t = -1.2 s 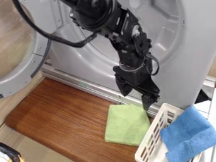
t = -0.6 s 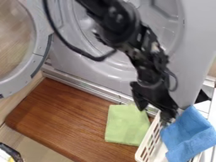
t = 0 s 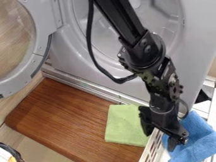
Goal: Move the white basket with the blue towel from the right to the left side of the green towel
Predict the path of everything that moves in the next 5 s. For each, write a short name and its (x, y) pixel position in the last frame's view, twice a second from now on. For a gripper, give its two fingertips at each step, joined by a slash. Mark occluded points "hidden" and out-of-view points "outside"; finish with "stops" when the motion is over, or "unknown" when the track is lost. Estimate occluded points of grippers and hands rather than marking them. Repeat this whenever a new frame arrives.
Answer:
white plastic basket: (177, 147) (177, 148) (177, 148) (179, 150) (164, 149) (133, 141) (101, 129) (79, 121) (67, 114) (63, 111) (61, 110)
blue towel: (190, 140) (190, 140) (190, 141) (191, 143) (178, 147) (145, 150) (113, 141) (91, 131) (77, 123) (73, 120) (72, 119)
black robot gripper: (147, 136)/(170, 151) (148, 139)/(165, 151) (149, 140)/(156, 144) (151, 133)/(157, 138) (140, 132)/(146, 137) (111, 125)/(117, 129) (80, 114)/(86, 119) (61, 106)/(66, 110) (51, 100)/(55, 104) (47, 97)/(57, 104) (44, 94)/(63, 106)

